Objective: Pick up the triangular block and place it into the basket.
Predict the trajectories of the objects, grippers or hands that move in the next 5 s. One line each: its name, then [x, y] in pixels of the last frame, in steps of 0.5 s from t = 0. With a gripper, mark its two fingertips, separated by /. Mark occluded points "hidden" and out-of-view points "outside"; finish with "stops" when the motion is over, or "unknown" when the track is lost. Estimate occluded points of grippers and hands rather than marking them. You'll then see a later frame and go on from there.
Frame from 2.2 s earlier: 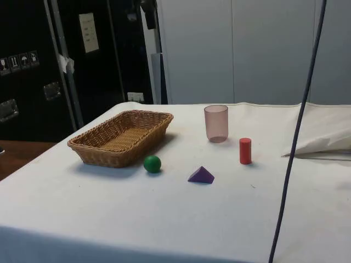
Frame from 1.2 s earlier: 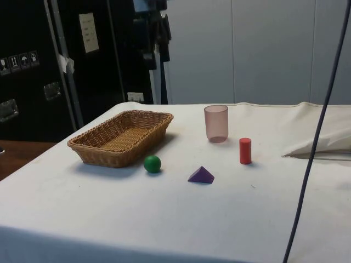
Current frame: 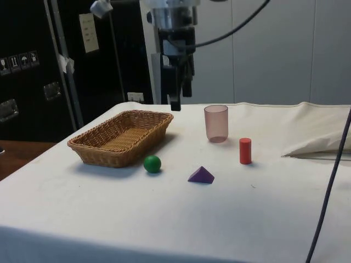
purple triangular block: [201, 176] [201, 176] [201, 176] [201, 176] [201, 176] [201, 176] [201, 176] [201, 176] [200, 174] [195, 164] [185, 152]
black two-finger gripper: [175, 110]/[187, 96] [184, 129]/[195, 113] [190, 144]/[203, 127] [197, 157]/[209, 140] [199, 167]/[210, 150] [197, 171]/[209, 155] [196, 175]/[207, 159] [195, 179]/[206, 163] [197, 176]/[203, 169] [192, 166]/[198, 159] [182, 154]/[188, 147]

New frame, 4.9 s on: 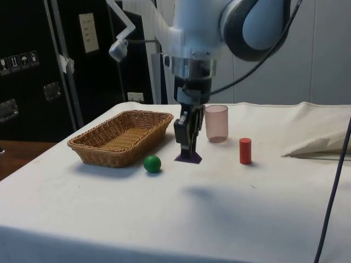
purple triangular block: [189, 156] [171, 137] [156, 125] [143, 118] [132, 115] [127, 115] [131, 122] [130, 130] [128, 131] [126, 133] [124, 141]
black two-finger gripper: [186, 158]/[191, 151] [167, 138]/[173, 132] [152, 125]/[159, 120] [139, 118]/[147, 113] [128, 115]/[135, 111] [123, 115]/[131, 112] [125, 124]/[133, 120] [125, 132]/[132, 128] [123, 132]/[134, 126] [122, 133]/[135, 124] [118, 130]/[137, 119]

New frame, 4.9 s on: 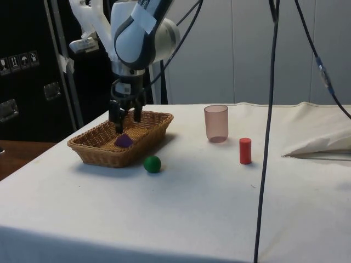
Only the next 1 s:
black two-finger gripper: [119, 133]/[137, 122] [115, 117]/[134, 107] [113, 101]/[132, 92]

